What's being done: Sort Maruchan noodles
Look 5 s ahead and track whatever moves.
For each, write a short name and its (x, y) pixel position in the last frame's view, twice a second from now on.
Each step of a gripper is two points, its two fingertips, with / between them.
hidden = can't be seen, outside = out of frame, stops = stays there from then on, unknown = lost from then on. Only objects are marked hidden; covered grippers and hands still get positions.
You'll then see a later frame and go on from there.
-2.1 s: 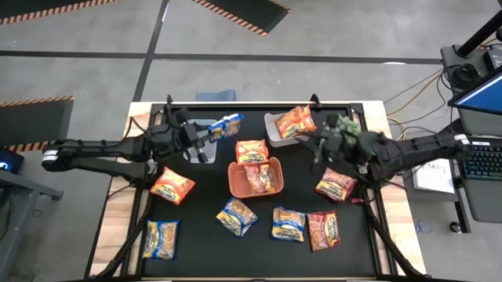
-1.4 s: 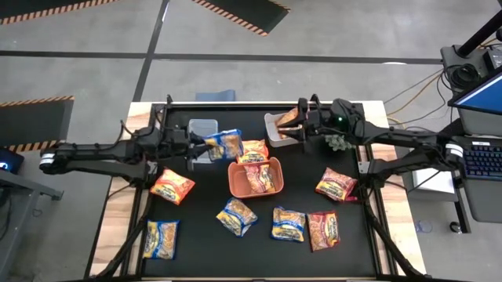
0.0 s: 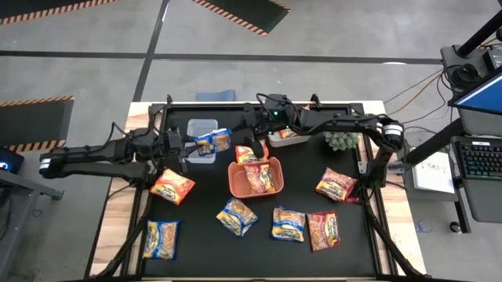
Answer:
blue noodle packet: (213, 142) (208, 138) (209, 139) (213, 140) (214, 139) (213, 128) (206, 118) (203, 118) (202, 120) (206, 124) (206, 134)
left gripper: (202, 146)/(200, 140) (197, 143)/(194, 139) (198, 144)/(195, 139) (202, 143)/(200, 137) (200, 142)/(199, 130) (191, 132)/(186, 119) (176, 122)/(169, 109) (173, 119)/(166, 107) (174, 119)/(166, 107) (175, 121)/(168, 107) (178, 124)/(172, 110)
right gripper: (234, 141)/(230, 130) (228, 133)/(227, 121) (226, 135)/(224, 123) (224, 138)/(225, 130) (221, 136)/(225, 132) (219, 127)/(221, 124) (211, 119)/(212, 116) (207, 118)/(208, 115) (205, 119)/(206, 116) (208, 121)/(208, 118) (217, 128)/(212, 118)

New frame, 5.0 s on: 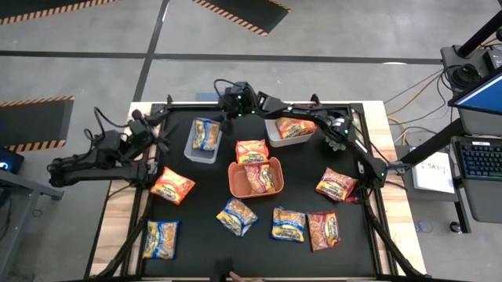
left gripper: (178, 124)/(172, 110) (190, 131)/(184, 120) (203, 142)/(197, 132) (205, 152)/(204, 139) (209, 163)/(216, 141) (220, 165)/(228, 144) (227, 166)/(238, 142) (229, 163)/(240, 144) stops
right gripper: (217, 128)/(212, 118) (232, 136)/(228, 125) (244, 149)/(242, 139) (258, 150)/(258, 138) (276, 155)/(269, 141) (282, 159)/(272, 145) (281, 155)/(273, 142) (279, 145)/(275, 131) (277, 137)/(276, 123) stops

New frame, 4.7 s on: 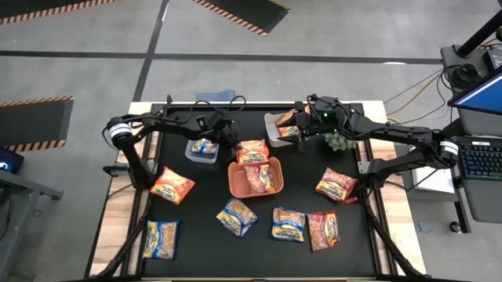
red noodle packet: (260, 179) (260, 179) (260, 179) (260, 179) (260, 183) (260, 185) (260, 186) (262, 186) (264, 187) stops
left gripper: (231, 161)/(242, 147) (232, 160)/(244, 143) (233, 160)/(246, 143) (236, 163)/(251, 147) (235, 171)/(250, 156) (235, 173)/(250, 157) (233, 172)/(247, 157) stops
right gripper: (278, 139)/(277, 125) (275, 139)/(275, 127) (268, 137)/(271, 128) (274, 154)/(267, 143) (274, 168)/(267, 158) (278, 170)/(270, 159) (278, 168)/(271, 156) (273, 166)/(267, 156) (265, 164)/(263, 152) (260, 163)/(261, 148) (258, 162)/(256, 146)

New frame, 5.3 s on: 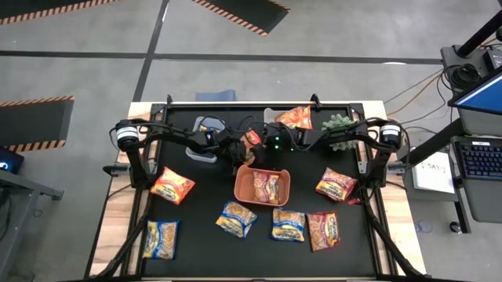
orange noodle packet: (249, 147) (249, 147) (248, 145) (253, 133) (288, 111) (285, 116) (280, 119) stops
left gripper: (235, 174)/(246, 160) (234, 174)/(246, 160) (229, 173)/(242, 157) (218, 167)/(232, 148) (216, 165)/(233, 144) (217, 166)/(235, 145) (217, 166)/(235, 145) (217, 166)/(235, 145) (219, 169)/(236, 149) (220, 179)/(238, 162) (221, 189)/(242, 173)
right gripper: (256, 161)/(253, 146) (255, 156)/(253, 147) (255, 150)/(254, 145) (261, 138)/(261, 134) (285, 122)/(286, 118) (279, 130)/(281, 125) (277, 138)/(277, 128) (281, 138)/(280, 127) (291, 152)/(289, 137) (309, 171)/(306, 154) (323, 190)/(320, 177)

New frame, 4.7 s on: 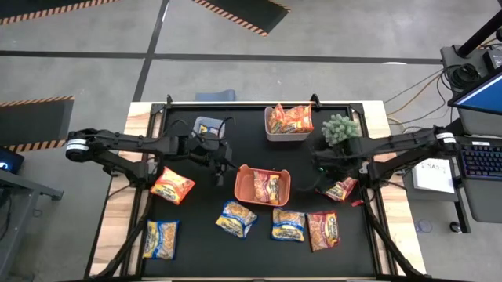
red noodle packet: (336, 184) (336, 184) (335, 184) (332, 182) (328, 180) (323, 179) (316, 177) (311, 176) (309, 176) (305, 176) (300, 176)
left gripper: (220, 185)/(238, 168) (221, 191)/(244, 175) (225, 203)/(248, 183) (227, 206)/(250, 185) (228, 206)/(251, 183) (233, 204)/(252, 183) (238, 202)/(254, 184) (244, 200)/(256, 184) (251, 199)/(263, 184) (257, 199)/(268, 184) (260, 199)/(271, 184)
right gripper: (318, 179)/(314, 162) (326, 197)/(325, 187) (330, 197)/(340, 181) (330, 196)/(343, 182) (330, 191)/(338, 184) (325, 186)/(331, 181) (319, 181)/(323, 178) (313, 177)/(316, 175) (311, 177)/(314, 175) (307, 177)/(310, 175) (301, 178)/(304, 176)

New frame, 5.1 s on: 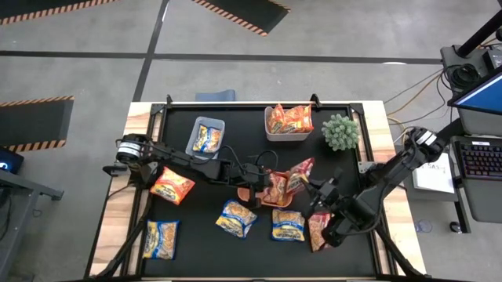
red noodle packet: (272, 188) (268, 188) (266, 188) (263, 188) (262, 187) (260, 187) stops
red noodle packet: (298, 176) (283, 185) (282, 184) (281, 186) stops
left gripper: (260, 199)/(271, 184) (260, 199)/(271, 184) (260, 199)/(271, 184) (258, 201)/(269, 186) (257, 204)/(269, 190) (257, 207)/(271, 194) (256, 208)/(271, 195) (254, 207)/(269, 194) (252, 207)/(268, 194) (241, 215)/(258, 196) (234, 220)/(253, 198)
right gripper: (300, 179)/(303, 176) (285, 187)/(289, 184) (281, 186)/(285, 183) (280, 189)/(284, 187) (280, 191)/(284, 188) (281, 193)/(285, 188) (281, 194)/(285, 187) (281, 195)/(285, 186) (282, 196)/(285, 184) (285, 198)/(287, 182) (287, 198)/(289, 180)

